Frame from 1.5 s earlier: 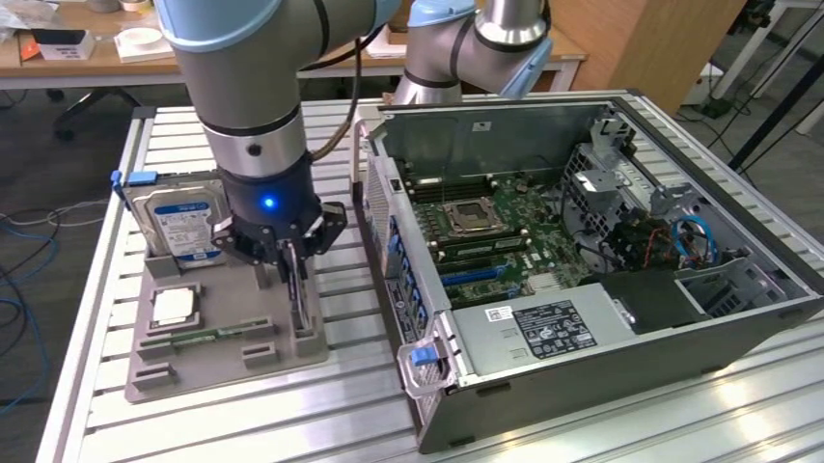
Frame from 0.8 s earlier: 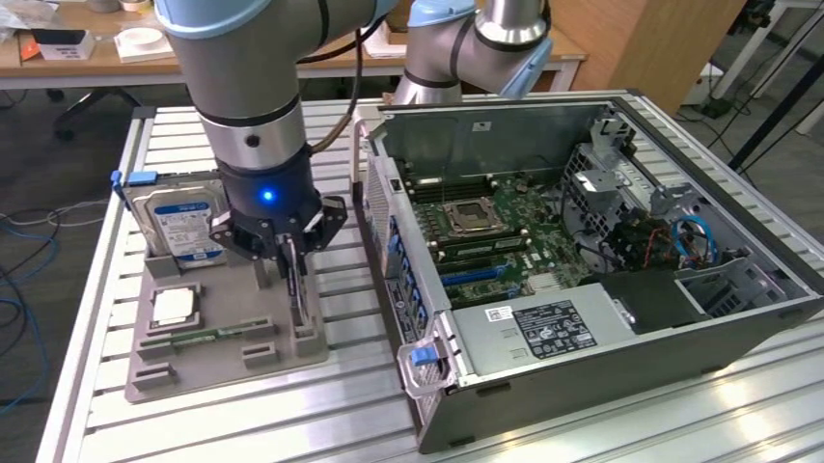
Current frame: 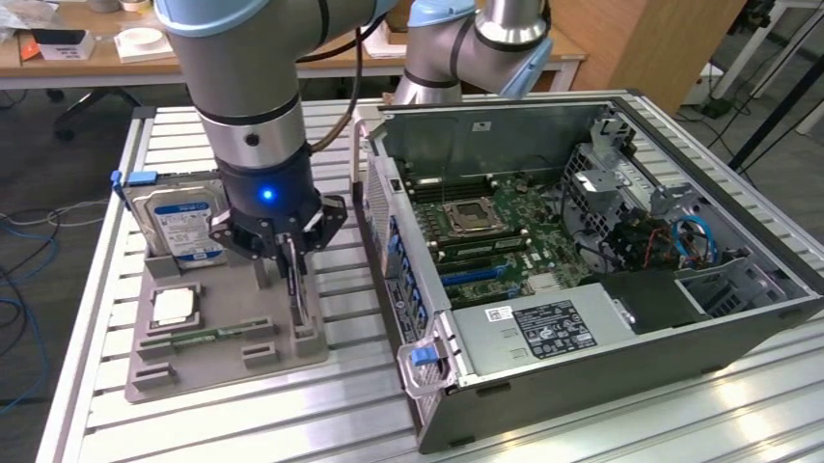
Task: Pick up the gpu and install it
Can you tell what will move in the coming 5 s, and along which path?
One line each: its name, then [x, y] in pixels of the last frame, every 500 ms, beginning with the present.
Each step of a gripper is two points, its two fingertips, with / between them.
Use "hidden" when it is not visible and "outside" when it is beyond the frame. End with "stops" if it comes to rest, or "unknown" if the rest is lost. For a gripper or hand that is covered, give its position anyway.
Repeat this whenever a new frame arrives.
graphics card: [295, 275] [294, 272] [293, 270] [292, 267] [292, 264] [292, 260] [291, 257] [290, 253] [289, 249] [288, 246] [288, 242]
gripper: [300, 271]/[286, 273] [300, 268]/[286, 270] [300, 265]/[285, 267] [299, 261]/[284, 263] [299, 257]/[284, 260] [298, 254]/[283, 256] [298, 250]/[283, 253] [297, 247]/[282, 249] [297, 244]/[282, 246] [297, 240]/[281, 243] [296, 237]/[280, 239]

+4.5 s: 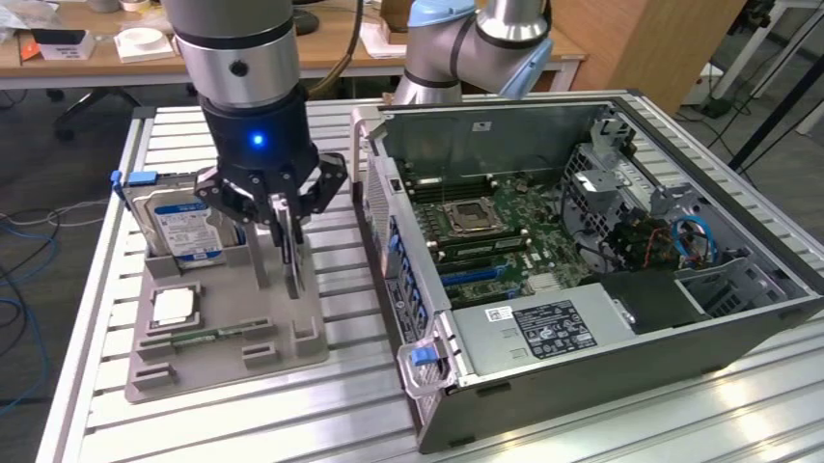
graphics card: [288, 246] [288, 242] [287, 239] [286, 235] [286, 231] [286, 229] [285, 226] [285, 223] [284, 219] [283, 216] [283, 212]
gripper: [297, 240]/[281, 243] [296, 237]/[280, 239] [296, 233]/[280, 235] [295, 229]/[279, 232] [295, 226]/[279, 228] [294, 222]/[278, 224] [294, 218]/[277, 221] [293, 215]/[277, 218] [293, 212]/[276, 214] [292, 209]/[275, 211] [292, 205]/[275, 208]

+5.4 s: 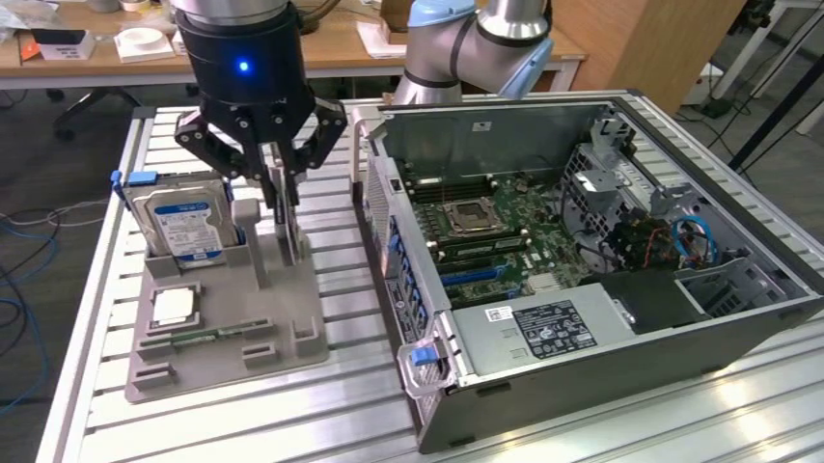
graphics card: [283, 210] [283, 206] [282, 203] [281, 200] [281, 197] [281, 193] [280, 189] [279, 185] [279, 182] [278, 178] [277, 174]
gripper: [291, 202]/[274, 205] [291, 199]/[274, 201] [290, 196]/[273, 198] [290, 193]/[272, 195] [289, 190]/[271, 192] [289, 187]/[271, 189] [288, 183]/[270, 185] [287, 180]/[269, 182] [287, 177]/[269, 179] [286, 174]/[268, 175] [286, 170]/[267, 172]

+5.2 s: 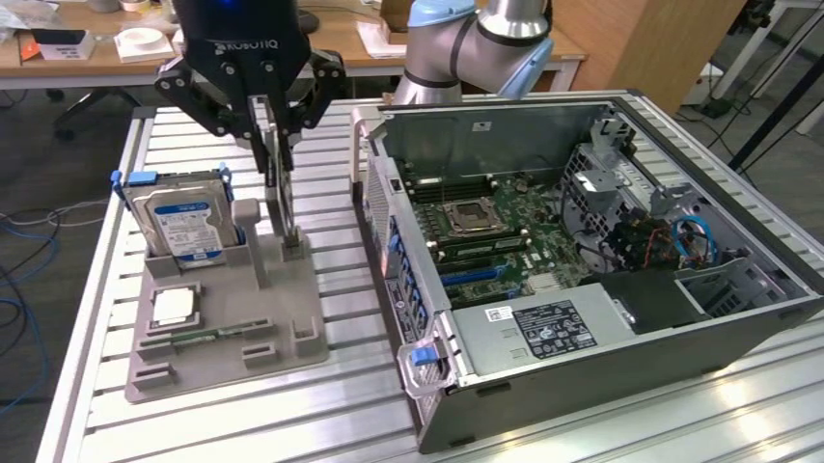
graphics card: [277, 172] [276, 169] [275, 165] [274, 161] [274, 156] [273, 152] [272, 149] [271, 145] [271, 142] [270, 138] [269, 134]
gripper: [286, 168]/[267, 170] [285, 165]/[266, 166] [285, 161]/[266, 162] [284, 157]/[265, 159] [284, 153]/[264, 155] [283, 149]/[264, 150] [282, 145]/[263, 146] [282, 140]/[262, 141] [281, 135]/[261, 136] [280, 129]/[259, 130] [279, 126]/[259, 127]

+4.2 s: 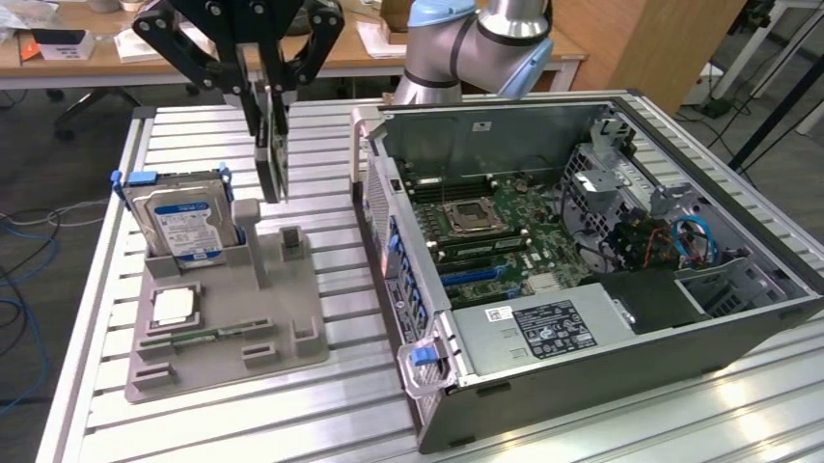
gripper: [280, 133]/[260, 134] [280, 127]/[259, 128] [279, 125]/[259, 126] [278, 118]/[258, 119] [278, 115]/[257, 116] [278, 115]/[257, 116] [278, 116]/[257, 117] [279, 121]/[259, 122] [280, 127]/[260, 128] [281, 135]/[261, 136] [281, 140]/[261, 141]

